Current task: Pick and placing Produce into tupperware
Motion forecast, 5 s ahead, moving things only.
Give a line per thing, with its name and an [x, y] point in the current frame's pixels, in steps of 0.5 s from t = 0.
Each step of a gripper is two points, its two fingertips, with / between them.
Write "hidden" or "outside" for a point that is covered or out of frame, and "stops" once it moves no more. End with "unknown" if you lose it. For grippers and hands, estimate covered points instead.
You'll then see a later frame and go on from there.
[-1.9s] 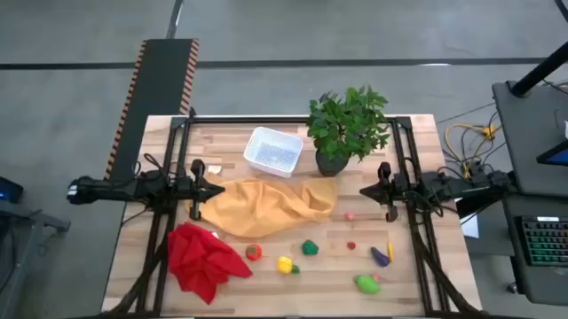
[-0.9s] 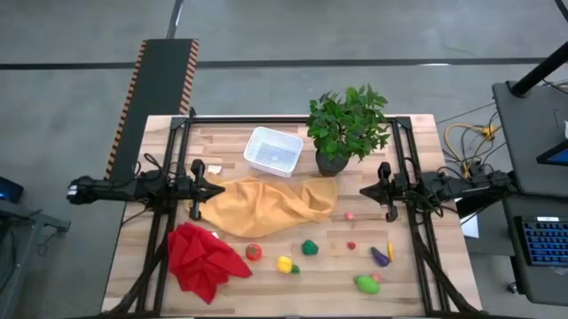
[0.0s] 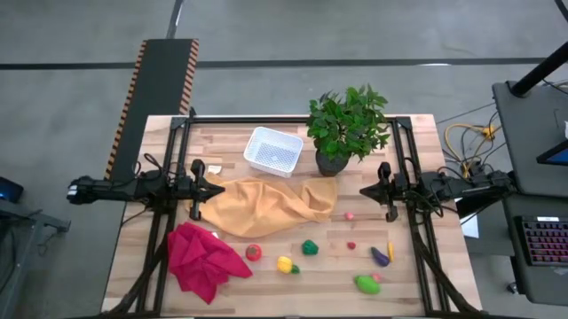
robot's left gripper: [224, 189]/[224, 189] [224, 189]/[224, 189] [224, 189]/[224, 189] [224, 189]/[224, 189] [224, 189]/[224, 189] [224, 189]/[224, 189] [224, 189]/[224, 189] [224, 189]/[224, 189] [224, 189]/[224, 189] [219, 183]/[219, 184] [216, 174]/[216, 184]
robot's right gripper: [359, 191]/[359, 191] [359, 191]/[359, 191] [359, 191]/[359, 191] [359, 191]/[359, 191] [359, 191]/[359, 191] [359, 191]/[359, 191] [359, 191]/[359, 191] [359, 191]/[359, 191] [360, 191]/[360, 191] [376, 182]/[375, 181] [371, 181]/[371, 172]

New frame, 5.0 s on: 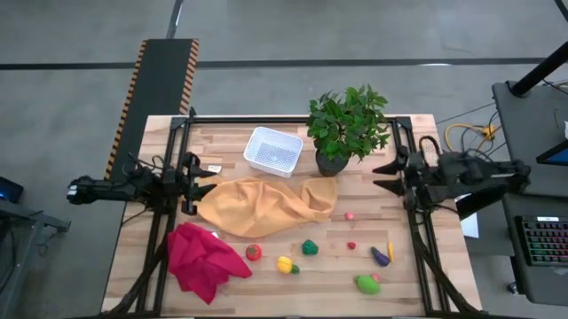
small pink toy fruit: [349, 216] [349, 216] [349, 216] [349, 216] [349, 216] hidden hidden hidden hidden [311, 194] [302, 182]
robot's right gripper: [371, 181]/[371, 172] [363, 200]/[366, 192] [361, 210]/[365, 201] [353, 211]/[363, 200] [344, 213]/[355, 206] [344, 218]/[354, 210] [346, 216]/[353, 211] [350, 212]/[352, 211] [332, 209]/[334, 207] [308, 193]/[310, 192] [297, 179]/[299, 177]

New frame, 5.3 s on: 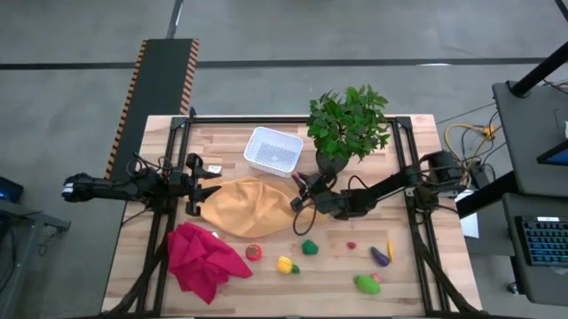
small pink toy fruit: [296, 175] [280, 166] [280, 161] [280, 156] hidden [281, 168] stops
robot's right gripper: [293, 175]/[295, 173] [278, 164]/[280, 163] [281, 155]/[283, 153] [278, 155]/[282, 153] [278, 155]/[283, 151] [276, 166]/[280, 161] [300, 198]/[302, 193] [329, 221]/[331, 212] [346, 242]/[351, 226] [350, 249]/[356, 236] [350, 247]/[356, 236]

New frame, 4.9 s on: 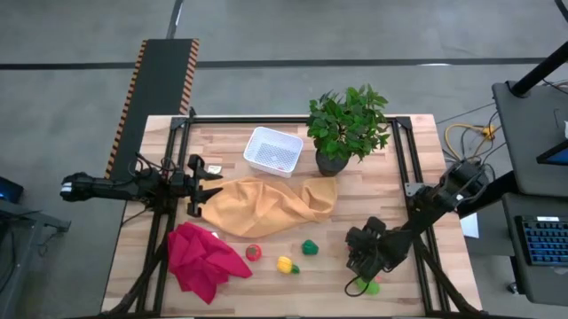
small dark red toy fruit: [351, 245] hidden hidden hidden hidden hidden [296, 168] [285, 163] [283, 159] [287, 158] [286, 154]
robot's right gripper: [350, 248]/[357, 236] [351, 245]/[356, 237] [352, 243]/[354, 239] [341, 233]/[343, 229] [317, 205]/[319, 202] [303, 181]/[306, 178] [294, 169]/[297, 166] [282, 164]/[285, 161] [282, 160]/[286, 157] [280, 160]/[287, 154] [279, 169]/[286, 161]

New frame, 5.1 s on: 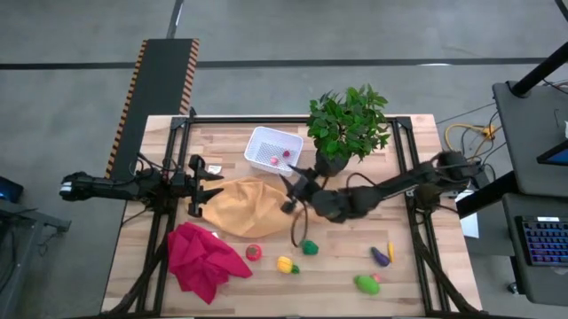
robot's right gripper: [282, 174]/[288, 166] [321, 205]/[325, 198] [361, 231]/[365, 228] [384, 247]/[389, 245] [386, 248]/[396, 245] [385, 246]/[395, 244] [386, 246]/[394, 244] [388, 246]/[390, 246] [388, 244]/[388, 244] [371, 229]/[371, 229] [352, 223]/[352, 222]

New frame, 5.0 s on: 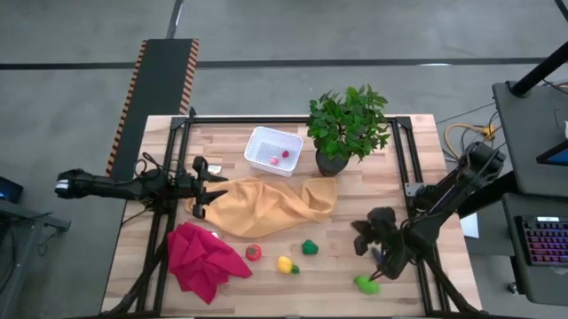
robot's right gripper: [352, 223]/[352, 222] [337, 227]/[337, 226] [313, 210]/[313, 209] [287, 191]/[287, 191] [279, 162]/[280, 161] [279, 153]/[280, 152] [276, 155]/[282, 149] [277, 172]/[283, 164] [321, 214]/[324, 205] [363, 249]/[366, 242] [376, 258]/[382, 251]

